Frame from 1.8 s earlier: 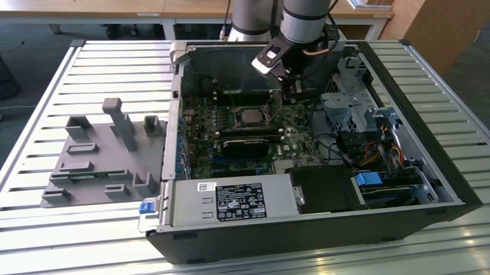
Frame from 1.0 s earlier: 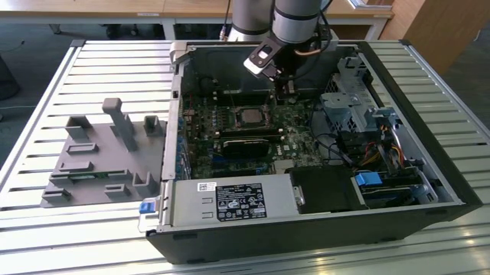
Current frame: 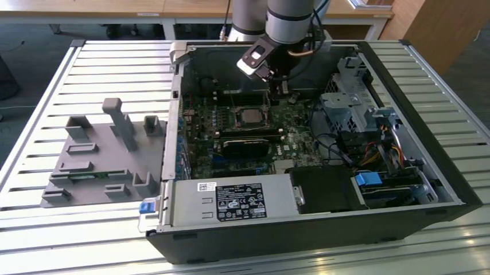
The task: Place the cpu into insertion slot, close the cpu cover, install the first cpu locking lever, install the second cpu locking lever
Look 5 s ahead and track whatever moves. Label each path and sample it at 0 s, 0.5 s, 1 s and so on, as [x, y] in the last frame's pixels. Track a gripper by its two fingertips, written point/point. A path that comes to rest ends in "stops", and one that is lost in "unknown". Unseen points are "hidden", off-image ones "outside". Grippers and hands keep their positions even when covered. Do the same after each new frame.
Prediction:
metal CPU socket cover: [266, 106] [257, 111] [252, 115] stops
gripper: [273, 109]/[273, 109] [271, 109]/[271, 109] [269, 110]/[269, 110] [266, 111]/[266, 111] [262, 111]/[262, 111] [258, 111]/[258, 111] [256, 111]/[256, 111] stops

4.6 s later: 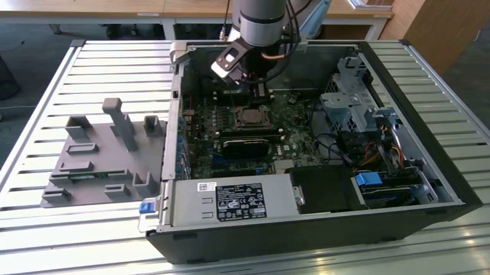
gripper: [253, 111]/[253, 111] [254, 110]/[254, 110] [254, 109]/[254, 109] [254, 107]/[254, 107] [254, 104]/[254, 104] [255, 101]/[255, 101] stops

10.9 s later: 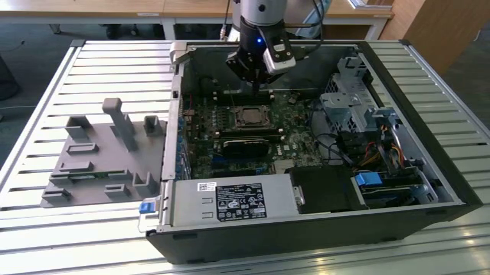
gripper: [255, 99]/[255, 99] [255, 99]/[254, 99] [254, 99]/[254, 99] [252, 99]/[252, 99] [249, 99]/[248, 99] [246, 99]/[245, 99] [239, 99]/[238, 99] [234, 100]/[234, 100] [231, 100]/[231, 100] stops

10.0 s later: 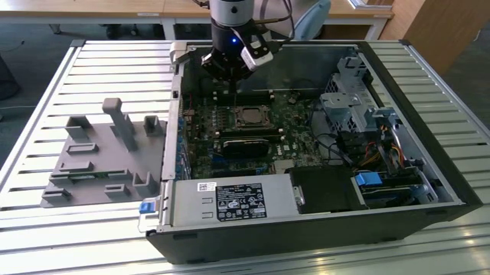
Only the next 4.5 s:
thin metal CPU locking lever: [236, 95] [239, 97] [243, 99] [247, 101] stops
gripper: [232, 96]/[232, 96] [233, 95]/[233, 96] [234, 95]/[234, 95] [236, 95]/[236, 95] [239, 95]/[238, 95] [240, 95]/[240, 95] stops

